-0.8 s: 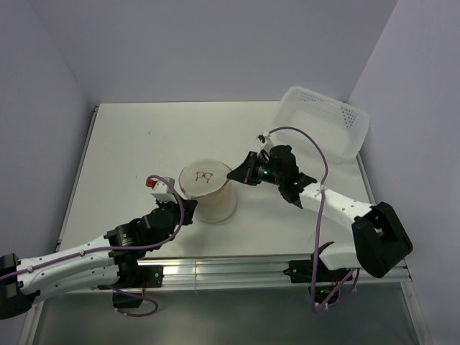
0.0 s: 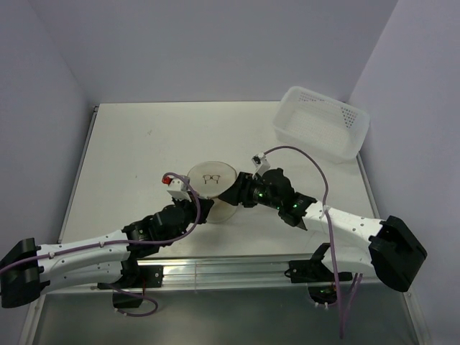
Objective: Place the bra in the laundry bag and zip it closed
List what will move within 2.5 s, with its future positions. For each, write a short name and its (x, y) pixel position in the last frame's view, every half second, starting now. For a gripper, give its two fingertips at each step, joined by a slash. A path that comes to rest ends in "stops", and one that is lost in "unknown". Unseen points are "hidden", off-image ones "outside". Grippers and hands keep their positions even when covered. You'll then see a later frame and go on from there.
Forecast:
round white mesh laundry bag: (213, 191) (211, 191) (207, 191) (209, 185) (221, 162) (221, 162)
robot's left gripper: (212, 200)/(212, 200) (213, 201)/(213, 201) (208, 201)/(208, 201) (200, 200)/(203, 200) (180, 182)/(199, 182) (168, 183)/(191, 184)
robot's right gripper: (219, 196)/(230, 197) (218, 189)/(224, 189) (218, 184)/(218, 184) (214, 183)/(214, 183) (228, 165)/(237, 168) (258, 153)/(276, 154)

